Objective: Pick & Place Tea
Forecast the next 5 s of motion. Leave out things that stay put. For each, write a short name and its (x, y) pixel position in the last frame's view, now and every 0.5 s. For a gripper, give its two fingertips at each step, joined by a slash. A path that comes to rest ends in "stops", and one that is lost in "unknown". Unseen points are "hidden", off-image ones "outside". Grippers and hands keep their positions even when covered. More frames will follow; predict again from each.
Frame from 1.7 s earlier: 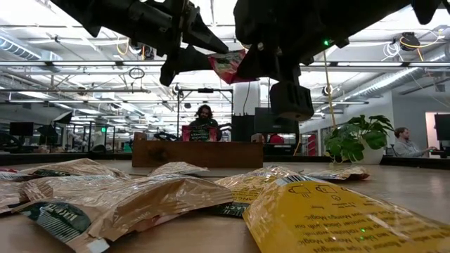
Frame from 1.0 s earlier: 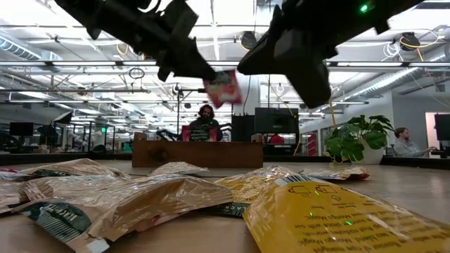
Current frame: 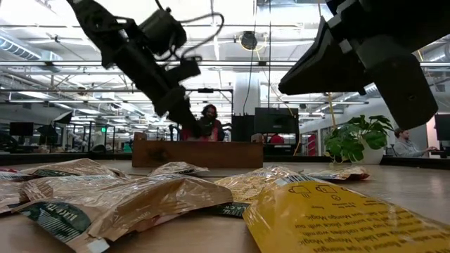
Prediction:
robot's left gripper: (203, 133)/(203, 133) (202, 138)/(203, 138) (200, 133)/(201, 134) (200, 133)/(202, 134) (199, 130)/(203, 135) (195, 90)/(202, 92) (209, 91)/(209, 92) (202, 134)/(202, 134) (202, 130)/(202, 130) (197, 151)/(197, 151) (196, 156)/(196, 156)
robot's right gripper: (278, 88)/(278, 88) (280, 89)/(280, 89) (280, 89)/(280, 89) (280, 90)/(280, 90) (280, 90)/(280, 90) (291, 93)/(291, 93) (326, 57)/(326, 57) (332, 73)/(332, 73) stops

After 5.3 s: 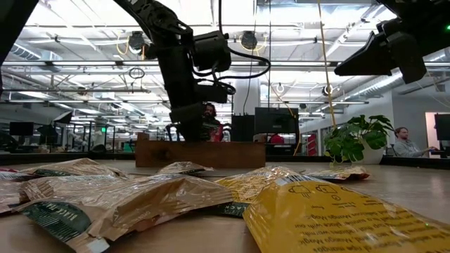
red strawberry tea packet: (4, 173) (4, 173) (4, 173) (4, 173) (4, 173) (4, 173) (4, 173) (4, 173) (4, 173) (8, 161) (19, 130)
tan tea packet: (185, 169) (198, 169) (192, 168) (198, 169) (204, 170) stops
robot's left gripper: (198, 163)/(198, 163) (193, 157)/(193, 157) (192, 151)/(192, 151) (194, 149)/(194, 151) (198, 141)/(197, 144) (203, 91)/(203, 93) (149, 79)/(149, 76) (29, 106)/(16, 105) (16, 165)/outside (1, 195)/outside outside
robot's right gripper: (332, 72)/(332, 72) (332, 72)/(332, 72) (332, 72)/(332, 72) (332, 72)/(332, 72) (332, 72)/(332, 72) (333, 75)/(333, 75) (338, 89)/(338, 89) (332, 77)/(332, 77) (324, 57)/(324, 57) stops

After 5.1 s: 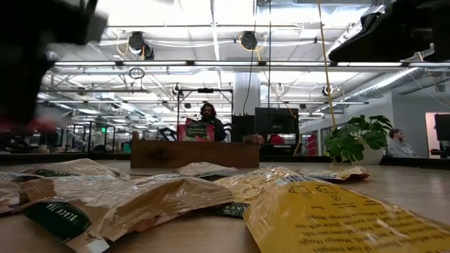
red strawberry tea packet: (21, 124) (114, 93) (207, 63) (205, 66) (203, 70) (200, 85) (198, 103) (195, 122) (197, 130) (198, 134) (198, 135)
robot's left gripper: (28, 122)/(27, 123) (185, 68)/(185, 69) (204, 71)/(203, 72) (202, 75)/(202, 76) (201, 78)/(201, 79) (197, 37)/(196, 41) (175, 9)/(173, 3) (174, 21)/(171, 16) (173, 25)/(171, 20) stops
robot's right gripper: (326, 58)/(326, 58) (292, 55)/(292, 55) (237, 56)/(233, 67) (217, 53)/(214, 63) (212, 66)/(212, 66) (215, 79)/(215, 79) (209, 86)/(209, 86) (199, 111)/(199, 111) (204, 124)/(204, 124) (200, 126)/(200, 126) (201, 126)/(201, 126)

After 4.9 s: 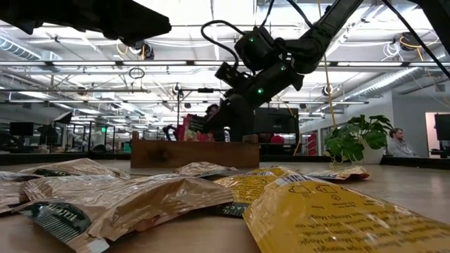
red strawberry tea packet: hidden hidden hidden hidden hidden hidden hidden (60, 86) (184, 55) (191, 48) (196, 48)
robot's left gripper: (173, 26)/(171, 21) (173, 26)/(171, 20) (116, 97)/(109, 92) outside outside outside outside (96, 79)/(96, 79) (190, 63)/(190, 63) (202, 52)/(202, 53) (202, 54)/(202, 54)
robot's right gripper: (202, 128)/(202, 128) (194, 116)/(196, 116) (200, 84)/(200, 85) (221, 81)/(218, 83) (220, 81)/(217, 84) (219, 82)/(217, 85) (221, 85)/(218, 87) (216, 74)/(213, 79) (221, 42)/(215, 53) (222, 60)/(218, 70) (220, 45)/(216, 57)

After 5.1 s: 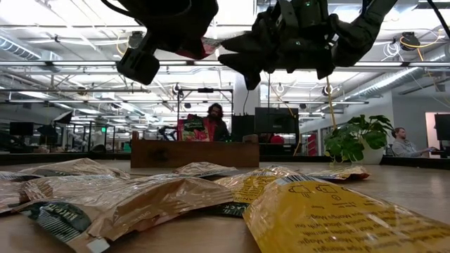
red strawberry tea packet: (197, 48) (198, 49) (202, 48) (205, 73) (198, 111) (194, 127) (195, 125) (196, 126) (198, 125) (200, 124) (203, 128)
robot's left gripper: (202, 55)/(202, 55) (202, 56)/(202, 56) (205, 67)/(204, 70) (214, 34)/(208, 28) outside (152, 30)/(147, 14) stops
robot's right gripper: (220, 43)/(216, 55) (220, 37)/(216, 49) (214, 45)/(214, 45) (213, 70)/(213, 70) (198, 116)/(198, 116) (209, 131)/(209, 131) (207, 130)/(207, 130) (202, 120)/(202, 120) (213, 126)/(213, 126) (209, 117)/(209, 117) (211, 132)/(211, 132)

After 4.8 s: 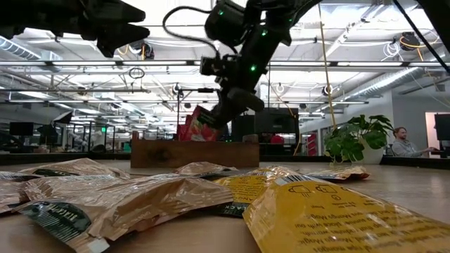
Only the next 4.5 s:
robot's left gripper: (152, 31)/(148, 15) (152, 31)/(148, 15) (152, 31)/(148, 15) (152, 31)/(148, 15) (152, 31)/(148, 15) (152, 31)/(148, 15) (152, 39)/(149, 20) (169, 118)/(177, 113) (193, 118)/(201, 118) (191, 121)/(198, 122)
robot's right gripper: (215, 129)/(215, 129) (214, 136)/(214, 136) (221, 131)/(221, 131) (214, 133)/(214, 133) (212, 129)/(212, 129) (219, 137)/(219, 137) (216, 136)/(216, 136) stops

